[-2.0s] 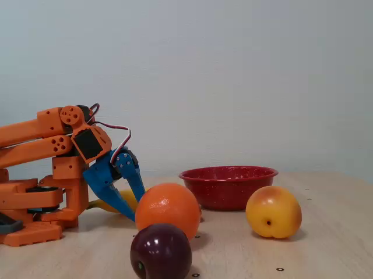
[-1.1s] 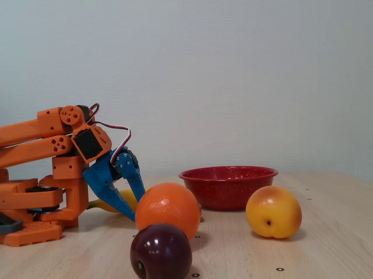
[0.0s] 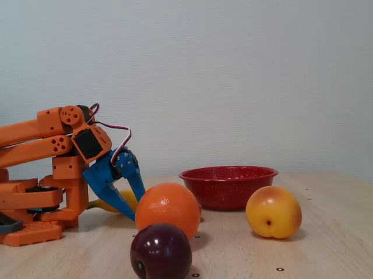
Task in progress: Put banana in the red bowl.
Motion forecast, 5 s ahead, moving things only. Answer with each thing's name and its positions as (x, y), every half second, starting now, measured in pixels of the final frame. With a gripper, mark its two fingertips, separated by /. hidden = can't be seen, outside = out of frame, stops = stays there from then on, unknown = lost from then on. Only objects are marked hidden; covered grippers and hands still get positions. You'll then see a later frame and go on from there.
gripper: (137, 228)/(137, 228) (136, 227)/(136, 227) (136, 220)/(136, 220) (139, 202)/(139, 202) (127, 200)/(133, 197) (127, 183)/(138, 178) (135, 180)/(147, 176) (139, 183)/(147, 181) (141, 190)/(146, 189) (142, 194)/(147, 193) (137, 198)/(144, 199)

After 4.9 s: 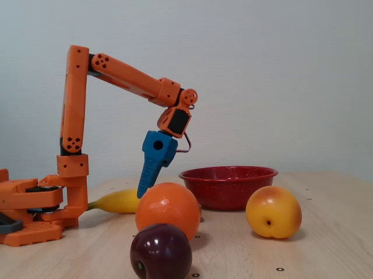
yellow banana: (146, 201) (146, 202) (146, 202) (147, 202) (150, 202) (150, 203) (152, 203) (157, 198) (155, 194) (163, 181) (167, 168)
gripper: (138, 198)/(144, 199) (134, 202)/(141, 204) (136, 205)/(144, 207) (140, 211)/(148, 212) (142, 212)/(148, 213) (143, 212)/(148, 213) (143, 213)/(150, 214) (148, 205)/(157, 207) (145, 198)/(154, 200) (154, 187)/(163, 189) (159, 177)/(169, 177)

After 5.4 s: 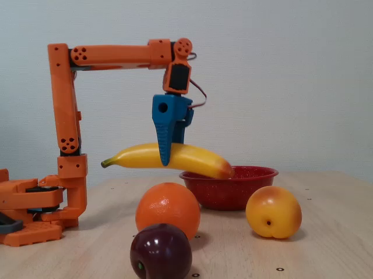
yellow banana: (171, 158) (180, 134) (195, 116) (214, 121) (221, 153) (226, 160) (234, 165) (241, 169) stops
gripper: (163, 167)/(174, 166) (178, 135)/(187, 132) (188, 124)/(195, 119) (210, 129)/(215, 122) (214, 163)/(221, 157) (224, 168)/(228, 162) (219, 178)/(222, 172) (217, 178)/(219, 170) (226, 169)/(227, 163) (226, 163)/(226, 162) (221, 137)/(221, 137)

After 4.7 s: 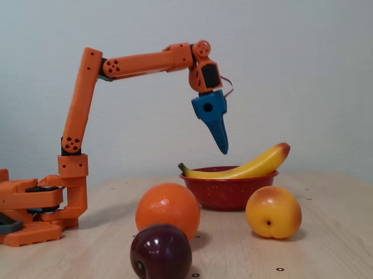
gripper: (224, 152)/(224, 152) (216, 128)/(216, 128) (215, 123)/(215, 123) (187, 158)/(187, 158) (159, 200)/(159, 200) (146, 223)/(146, 223) (138, 228)/(138, 228) stops

